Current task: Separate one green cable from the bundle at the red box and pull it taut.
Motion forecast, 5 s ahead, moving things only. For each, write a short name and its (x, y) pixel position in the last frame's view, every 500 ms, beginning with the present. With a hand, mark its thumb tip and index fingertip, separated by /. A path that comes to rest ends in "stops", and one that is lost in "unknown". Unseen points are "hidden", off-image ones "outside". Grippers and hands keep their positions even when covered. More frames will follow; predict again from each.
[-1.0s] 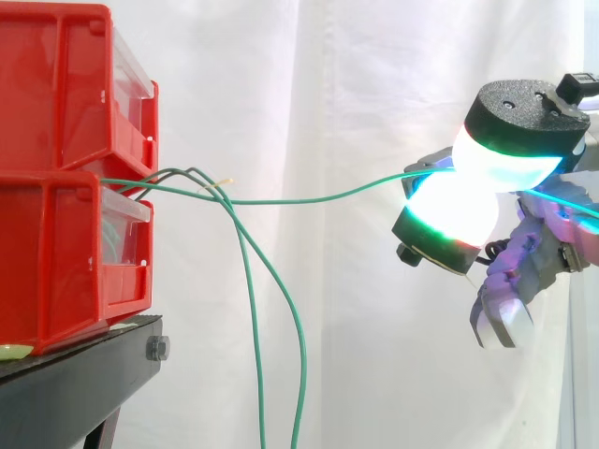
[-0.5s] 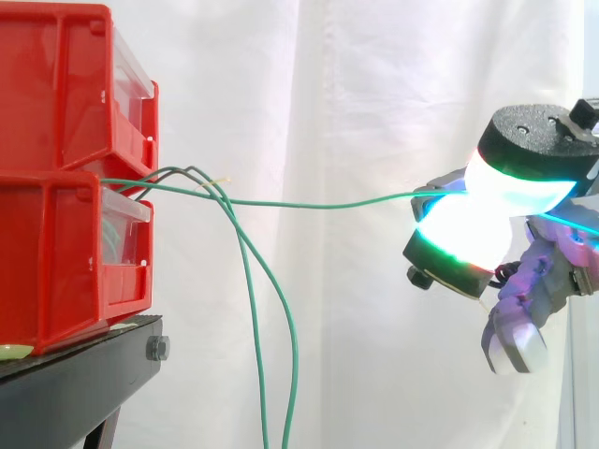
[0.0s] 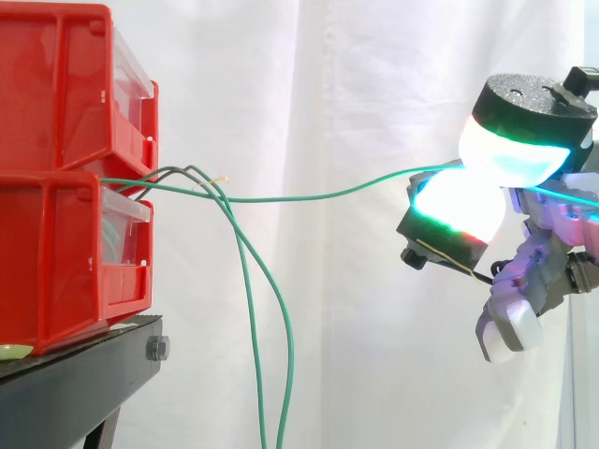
green cable: (337, 195) (341, 193) (344, 196) (345, 199) (350, 192) (363, 175) (365, 168) (365, 168) (357, 215) (352, 244) (349, 239)
robot hand with glowing fingertips: (504, 176)/(470, 181) (509, 123)/(473, 177) (510, 105)/(473, 177) (514, 121)/(472, 178) (529, 119)/(471, 179) (512, 176)/(470, 179) (516, 187)/(469, 178) (520, 193)/(470, 180) (547, 252)/(501, 234) (578, 295)/(534, 275) (589, 282)/(562, 268)

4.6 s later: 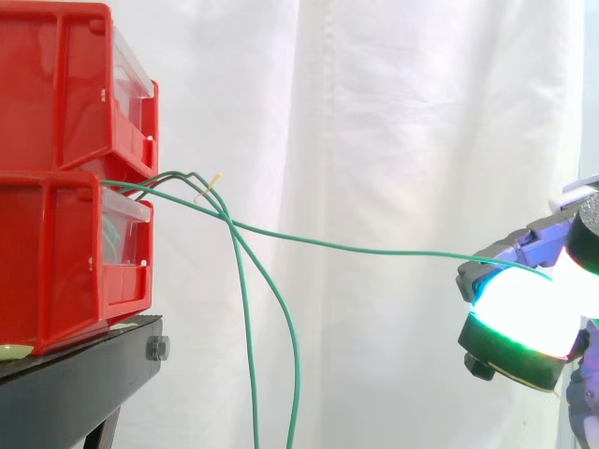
green cable: (351, 249) (348, 237) (345, 225) (346, 207) (345, 195) (343, 185) (343, 179) stops
robot hand with glowing fingertips: (584, 303)/(541, 283) (591, 277)/(567, 264) (597, 250)/(594, 245) (597, 225)/(597, 220) (597, 196)/(597, 193) (597, 167)/(597, 166) (597, 150)/(597, 150) stops

